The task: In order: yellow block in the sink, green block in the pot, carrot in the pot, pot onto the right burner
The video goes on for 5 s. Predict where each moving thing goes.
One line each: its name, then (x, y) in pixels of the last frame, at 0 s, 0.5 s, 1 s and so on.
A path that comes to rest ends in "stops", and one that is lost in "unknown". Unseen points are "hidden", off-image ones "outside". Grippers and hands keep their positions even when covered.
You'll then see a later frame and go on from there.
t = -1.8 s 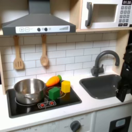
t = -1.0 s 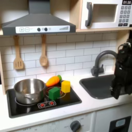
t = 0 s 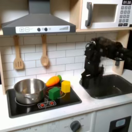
yellow hexagonal block: (66, 87) (66, 87) (66, 87) (66, 87) (67, 86) (67, 86) (70, 85) (76, 80) (86, 79) (97, 79) (100, 81)
gripper: (92, 83) (78, 81) (70, 84) (68, 86) (69, 86) (68, 87) (67, 87) (72, 82) (91, 77) (99, 78) (100, 81)

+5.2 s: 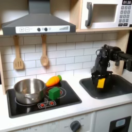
yellow hexagonal block: (100, 82) (101, 88) (100, 91) (100, 93) (100, 95) stops
gripper: (100, 83) (101, 89) (100, 93) (99, 94) (99, 95) (99, 95) (100, 89) (99, 82) (92, 78) (82, 79) (72, 80)

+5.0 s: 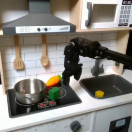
gripper: (72, 80) (61, 85) (57, 90) (59, 87) (58, 86) (57, 87) (57, 88) (55, 89) (55, 90) (55, 92) (55, 95)

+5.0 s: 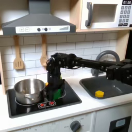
green cube block: (55, 93) (55, 93) (55, 94) (56, 94) (58, 91) (59, 84) (57, 78) (51, 75) (45, 77) (40, 79) (35, 80)
gripper: (55, 95) (54, 96) (54, 96) (55, 96) (59, 93) (61, 88) (56, 79) (50, 77) (44, 79) (39, 81) (35, 82)

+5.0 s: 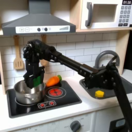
green cube block: (35, 80) (34, 84) (32, 87) (32, 90) (32, 91) (33, 94) (33, 94) (34, 93) stops
gripper: (35, 82) (32, 86) (31, 89) (31, 92) (30, 93) (31, 93) (31, 92) (35, 85) (36, 82) (41, 78) (49, 79)

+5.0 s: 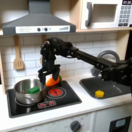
gripper: (49, 79) (52, 80) (57, 76) (57, 74) (55, 78) (55, 78) (55, 75) (56, 72) (57, 74) (56, 74) (54, 74)

